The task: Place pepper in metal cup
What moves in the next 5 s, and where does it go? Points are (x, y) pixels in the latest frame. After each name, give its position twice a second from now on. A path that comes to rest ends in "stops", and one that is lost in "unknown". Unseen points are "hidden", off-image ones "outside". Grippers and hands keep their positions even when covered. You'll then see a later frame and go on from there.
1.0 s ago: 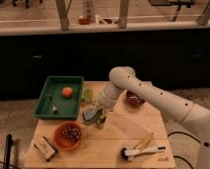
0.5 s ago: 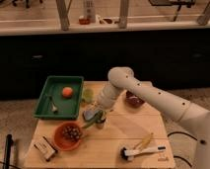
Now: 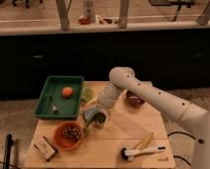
green chili pepper: (90, 124) (91, 126) (92, 128) stops

